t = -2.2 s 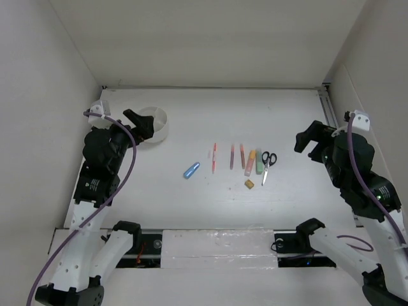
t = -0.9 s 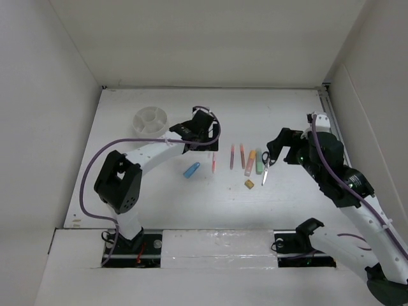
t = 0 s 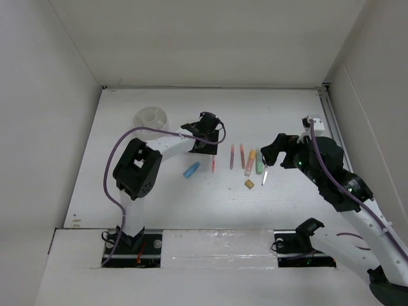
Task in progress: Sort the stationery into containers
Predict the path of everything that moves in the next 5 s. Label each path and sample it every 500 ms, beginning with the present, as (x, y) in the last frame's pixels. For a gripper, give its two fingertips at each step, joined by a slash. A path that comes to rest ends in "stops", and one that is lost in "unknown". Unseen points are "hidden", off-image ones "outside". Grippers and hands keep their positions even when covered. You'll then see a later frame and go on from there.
thin orange pen: (214, 158) (214, 158) (214, 158) (214, 158) (214, 158) (214, 158) (214, 158) (214, 158) (214, 158) (217, 160) (206, 165)
robot's left gripper: (199, 151)/(212, 153) (201, 151)/(211, 152) (201, 153)/(210, 155) (202, 153)/(210, 154) (206, 153)/(207, 153) (202, 151)/(204, 151) (161, 102)/(162, 101) (151, 123)/(153, 123) (152, 120)/(153, 120) (149, 120)/(150, 120) (175, 123)/(176, 123)
robot's right gripper: (263, 148)/(285, 148) (263, 150)/(284, 149) (263, 150)/(285, 149) (264, 150)/(286, 149) (264, 150)/(286, 150) (256, 152)/(276, 150) (216, 164)/(233, 161) (207, 151)/(221, 150) (211, 156)/(221, 156) (217, 155)/(217, 155) (200, 153)/(200, 153)

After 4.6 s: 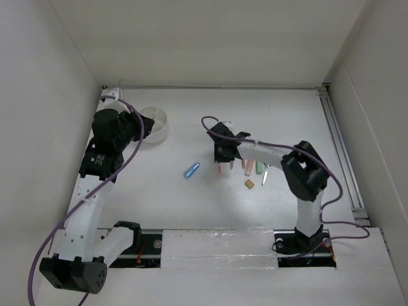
thin orange pen: (219, 162) (202, 166) (192, 167) (188, 163) (185, 159) (183, 156) stops
robot's left gripper: (152, 120)/(153, 120) (179, 126)/(179, 126) (178, 123)/(179, 123) (178, 121)/(178, 121) (179, 121)/(179, 121) (180, 122)/(180, 122) (180, 122)/(180, 122) (180, 123)/(181, 123) (180, 123)/(180, 123) (179, 121)/(180, 121) (178, 119)/(179, 120)
robot's right gripper: (220, 159)/(220, 159) (196, 157)/(196, 157) (190, 168)/(190, 167) (187, 159)/(187, 159) (185, 155)/(185, 154) (182, 153)/(182, 153) stops

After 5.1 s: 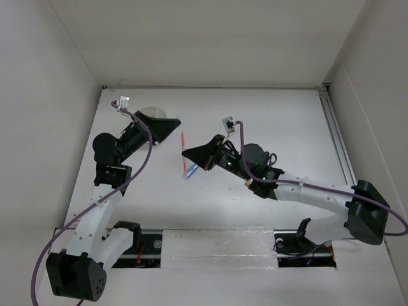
robot's left gripper: (178, 119)/(179, 120) (178, 119)/(179, 120) (179, 120)/(179, 120) (179, 120)/(179, 120) (179, 120)/(179, 120) (179, 120)/(179, 121) (179, 121)/(179, 121) (179, 121)/(180, 121) (179, 121)/(180, 122) (180, 125)/(181, 125) (181, 127)/(181, 128)

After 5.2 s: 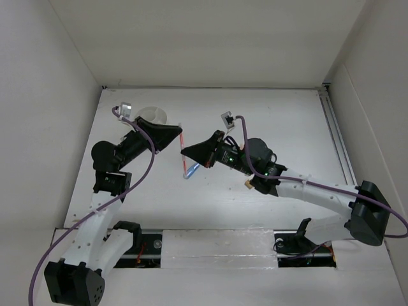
thin orange pen: (183, 152) (184, 152) (183, 152) (182, 151) (180, 150) (180, 150) (182, 143) (186, 132) (187, 132) (181, 135) (178, 136)
clear pen cap: (180, 128) (180, 129) (179, 129) (179, 129) (178, 128) (177, 128) (180, 121) (186, 111) (187, 110) (180, 112) (178, 113)
robot's left gripper: (181, 127)/(181, 128) (181, 128)/(182, 128) (179, 129)/(180, 129) (179, 128)/(180, 129) (178, 128)/(179, 128) (177, 128)/(178, 128) (177, 128)/(180, 130) (173, 119)/(182, 124) (181, 132)/(187, 142) (183, 135)/(187, 144) (185, 139)/(185, 140)
robot's right gripper: (183, 148)/(183, 148) (184, 148)/(184, 148) (184, 148)/(184, 147) (181, 146)/(181, 146) (181, 145)/(181, 145) (180, 145)/(180, 144) (182, 136)/(182, 136) (188, 127)/(188, 127) (188, 129)/(188, 129) (180, 132)/(181, 132) (178, 134)/(178, 134)

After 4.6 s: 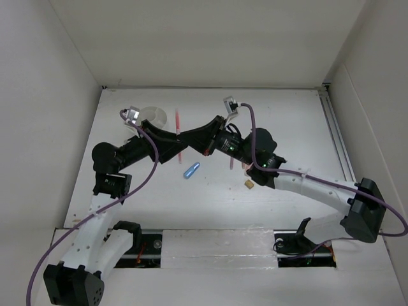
thin orange pen: (178, 137) (178, 135) (173, 127) (149, 91) (137, 83) (139, 92) (143, 96) hidden hidden hidden hidden
clear pen cap: (177, 114) (178, 113) (170, 105) (140, 74) (128, 68) (132, 77) (137, 82) hidden hidden hidden hidden
robot's left gripper: (184, 136)/(187, 142) (185, 139)/(185, 140) (180, 130)/(181, 131) (150, 90)/(151, 89) (139, 87)/(141, 87) (142, 93)/(144, 92) (146, 98)/(147, 98) (149, 104)/(151, 104) (148, 107)/(149, 106) stops
robot's right gripper: (178, 134)/(179, 134) (178, 134)/(178, 134) (179, 131)/(185, 124) (204, 134)/(211, 126) (218, 151)/(225, 142) (222, 160)/(229, 151) (223, 164)/(229, 154) (223, 166)/(229, 156) (226, 166)/(232, 155) (229, 166)/(233, 155) (232, 167)/(236, 155)

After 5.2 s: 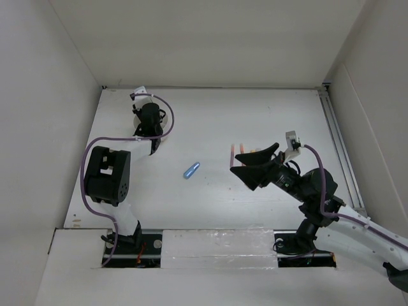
robot's left gripper: (145, 109)/(149, 107) (141, 111)/(153, 105) (146, 81)/(172, 71) (211, 135)/(234, 135) (220, 146)/(242, 148) (222, 148)/(240, 150) (224, 149)/(236, 151) (232, 150)/(234, 151) (218, 136)/(219, 136) (153, 67)/(154, 66) (128, 80)/(129, 79)
robot's right gripper: (231, 167)/(236, 156) (230, 167)/(235, 156) (239, 159)/(247, 151) (282, 155)/(294, 152) (272, 164)/(286, 161) (274, 167)/(287, 163) (277, 168)/(290, 164) (279, 169)/(291, 165) (278, 170)/(290, 165) (264, 171)/(276, 164) (256, 173)/(267, 165)

